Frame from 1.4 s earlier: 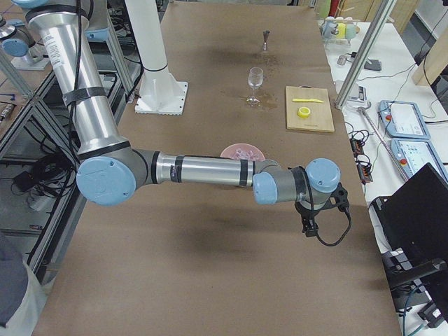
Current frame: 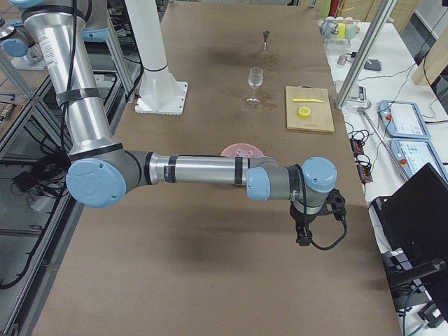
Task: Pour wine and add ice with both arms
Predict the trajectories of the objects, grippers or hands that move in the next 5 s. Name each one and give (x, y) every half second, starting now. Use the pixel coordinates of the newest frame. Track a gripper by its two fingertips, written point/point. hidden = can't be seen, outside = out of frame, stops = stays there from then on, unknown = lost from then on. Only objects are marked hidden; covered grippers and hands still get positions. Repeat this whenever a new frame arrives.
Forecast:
robot's left gripper: outside outside outside/(261, 1) (265, 5)/(262, 10) (270, 10)/(265, 15) (272, 13)/(267, 18) (273, 14)/(268, 19) (272, 17)/(267, 22) (270, 17)/(265, 22) stops
robot's right gripper: (294, 216)/(299, 241) (292, 217)/(298, 242) (292, 212)/(297, 238) (291, 201)/(297, 225) (289, 198)/(295, 222) (287, 198)/(293, 222) (285, 196)/(291, 219) (284, 194)/(291, 217) stops

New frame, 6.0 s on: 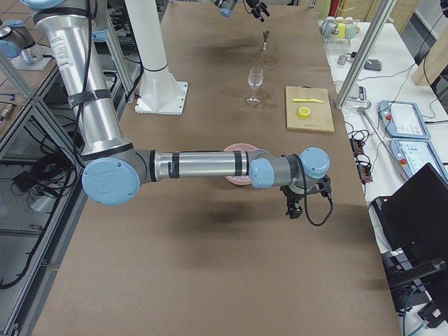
robot's left gripper: (267, 20)/(262, 25) (266, 20)/(260, 25) (266, 27)/(260, 32) (264, 34)/(259, 39) (268, 36)/(263, 41) (267, 40)/(263, 45) (266, 42)/(263, 47) (267, 44)/(264, 48) (269, 45)/(268, 47) (272, 44)/(271, 45) (275, 42)/(274, 43)

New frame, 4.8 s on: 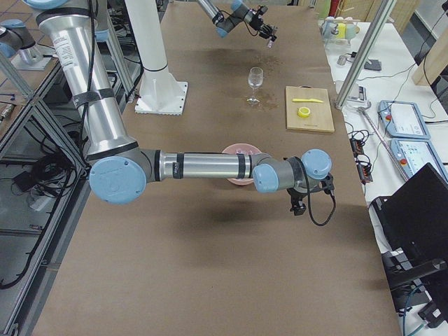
steel jigger: (272, 37) (268, 47) (264, 55) (263, 56) (262, 57) (261, 58) (261, 59) (262, 59) (264, 55) (266, 49) (268, 43)
robot's left gripper: (276, 41)/(274, 43) (271, 47)/(269, 49) (267, 60)/(265, 63) (269, 62)/(266, 65) (268, 61)/(265, 65) (268, 63)/(265, 66) (268, 62)/(264, 65) (267, 62)/(264, 65) (267, 61)/(264, 63) (269, 56)/(266, 58) (275, 42)/(273, 46)
robot's right gripper: (286, 189)/(292, 211) (284, 189)/(290, 212) (284, 187)/(290, 209) (284, 183)/(289, 205) (283, 182)/(289, 204) stops

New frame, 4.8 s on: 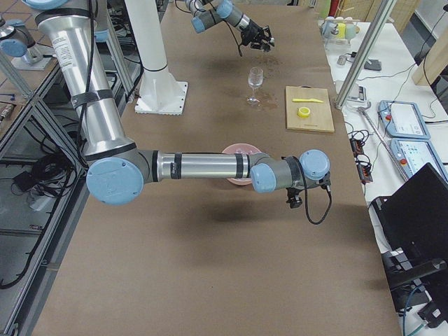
robot's left gripper: (275, 45)/(272, 48) (273, 42)/(271, 46) (272, 43)/(270, 46) (270, 42)/(269, 44) (270, 43)/(269, 44) (270, 41)/(267, 45) (269, 37)/(265, 42) (262, 29)/(257, 34) (258, 24)/(253, 28) (260, 6)/(257, 10) (262, 3)/(261, 8)
robot's right gripper: (283, 179)/(289, 201) (284, 178)/(290, 200) (283, 177)/(289, 199) (281, 177)/(288, 199) (281, 177)/(287, 199) (280, 177)/(286, 199) (280, 177)/(287, 199) (279, 174)/(285, 196) (280, 172)/(285, 194) (277, 160)/(283, 181) (261, 146)/(264, 164)

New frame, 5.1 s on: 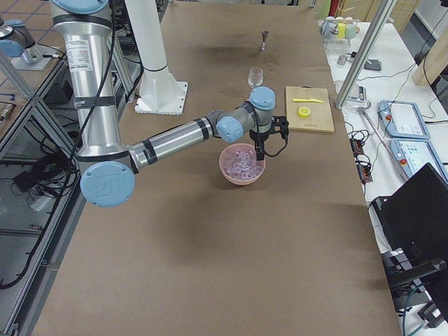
clear ice cube: (246, 167) (246, 167) (246, 167) (246, 167) (245, 167) (245, 165) (249, 150) (253, 127) (255, 98) (257, 69) (256, 69)
robot's right gripper: (257, 143)/(259, 161) (244, 149)/(248, 163) (240, 152)/(245, 165) (239, 156)/(244, 168) (238, 160)/(243, 171) (241, 162)/(243, 166) (245, 155)/(247, 159) (252, 115)/(253, 119) (256, 74)/(256, 78) (257, 64)/(257, 68) (256, 64)/(255, 69)

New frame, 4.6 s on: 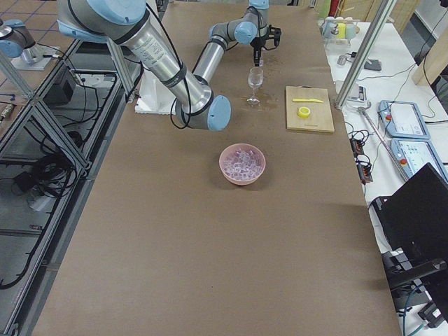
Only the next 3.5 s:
clear ice cube: (257, 66) (255, 70) (254, 74) (255, 77) (255, 81) stops
robot's right gripper: (257, 64)/(257, 68) (256, 64)/(255, 70) (255, 62)/(254, 75) (261, 92)/(262, 107) (261, 153)/(268, 172) (256, 194)/(265, 217) stops

